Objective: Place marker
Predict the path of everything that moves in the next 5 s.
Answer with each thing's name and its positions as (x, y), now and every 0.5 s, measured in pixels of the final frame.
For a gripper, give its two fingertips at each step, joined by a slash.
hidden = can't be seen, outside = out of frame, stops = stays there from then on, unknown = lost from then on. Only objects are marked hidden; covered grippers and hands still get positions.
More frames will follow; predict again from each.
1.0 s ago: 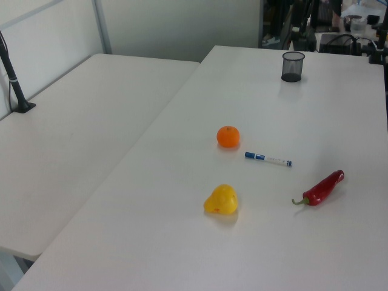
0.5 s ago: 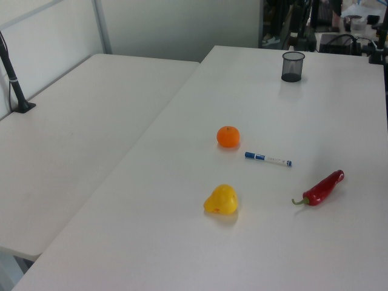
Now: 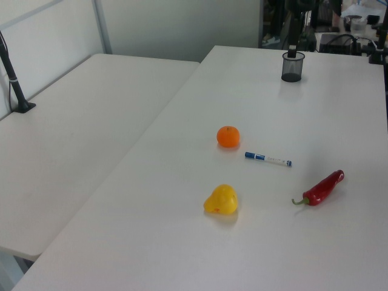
blue and white marker: (268, 159) (268, 159) (268, 159) (268, 159) (268, 159) (268, 159) (268, 151) (271, 123) (283, 81) (303, 52) (305, 50)
gripper: (295, 46)/(291, 57) (275, 85)/(272, 97) (267, 111)/(264, 125) (265, 137)/(262, 152) (264, 149)/(262, 161) (264, 156)/(263, 160) (262, 154)/(262, 157) (265, 122)/(264, 125) (277, 80)/(276, 82) (298, 52)/(297, 53) (299, 49)/(298, 51)

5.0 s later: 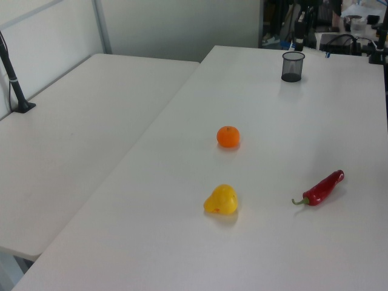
blue and white marker: (305, 50) (299, 23) (298, 16) (299, 19) (292, 34) (289, 45) (290, 57) (291, 64) stops
gripper: (299, 49)/(298, 51) (296, 19)/(294, 20) (296, 13)/(293, 14) (298, 17)/(295, 18) (291, 31)/(288, 33) (287, 42)/(285, 44) (292, 41)/(281, 46) (295, 39)/(279, 47) (298, 32)/(281, 39) (304, 23)/(287, 28) (314, 12)/(296, 15)

